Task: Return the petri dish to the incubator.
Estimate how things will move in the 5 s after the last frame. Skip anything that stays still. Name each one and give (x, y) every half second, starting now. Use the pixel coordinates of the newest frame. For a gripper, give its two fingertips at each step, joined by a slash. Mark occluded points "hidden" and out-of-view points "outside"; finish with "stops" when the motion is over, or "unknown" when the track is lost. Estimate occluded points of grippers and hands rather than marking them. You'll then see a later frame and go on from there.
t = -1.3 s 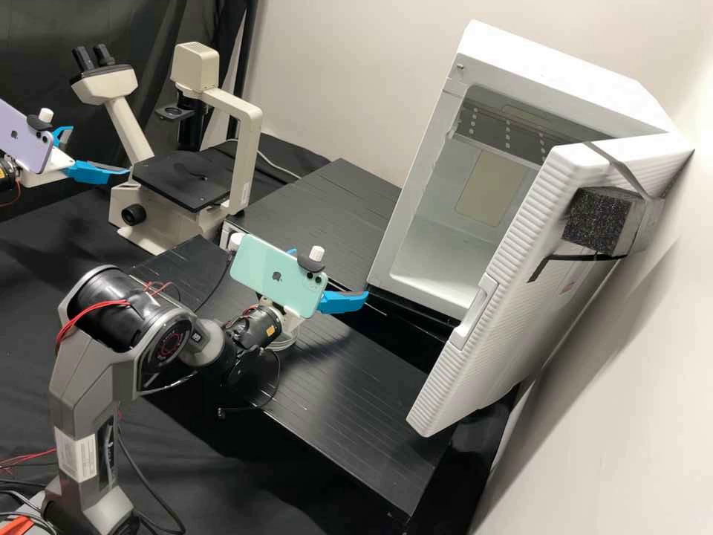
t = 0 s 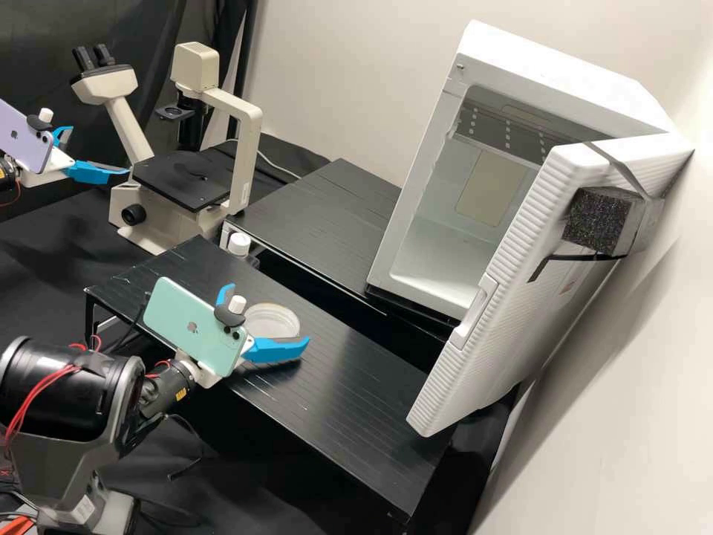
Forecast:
clear petri dish: (271, 325) (276, 330) (276, 330) (277, 330) (280, 331) (294, 334) (310, 337) (326, 340) (355, 349) (404, 321) (435, 294)
robot's right gripper: (301, 338)/(232, 289) (310, 357)/(247, 301) (309, 363)/(246, 311) (309, 355)/(259, 315) (310, 353)/(259, 314) (309, 352)/(259, 313) (316, 348)/(265, 306) (354, 352)/(301, 304) (378, 382)/(332, 329) (429, 337)/(381, 290) (467, 305)/(419, 262)

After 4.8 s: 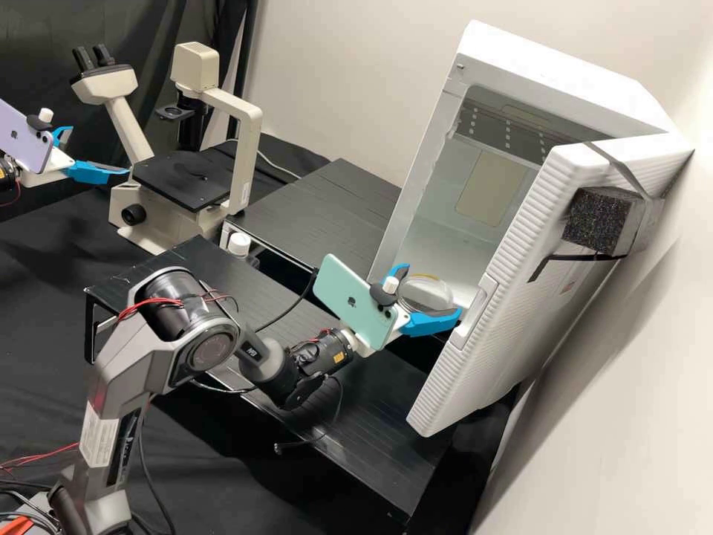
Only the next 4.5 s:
clear petri dish: (424, 296) (450, 291) (464, 290) (460, 274) stops
robot's right gripper: (452, 315)/(403, 272) (481, 306)/(434, 261) (498, 311)/(452, 267) (492, 293)/(445, 255) (497, 287)/(450, 251) (500, 294)/(441, 248) (496, 293)/(436, 247) (492, 302)/(432, 253) (476, 300)/(410, 246) (387, 337)/(323, 275)

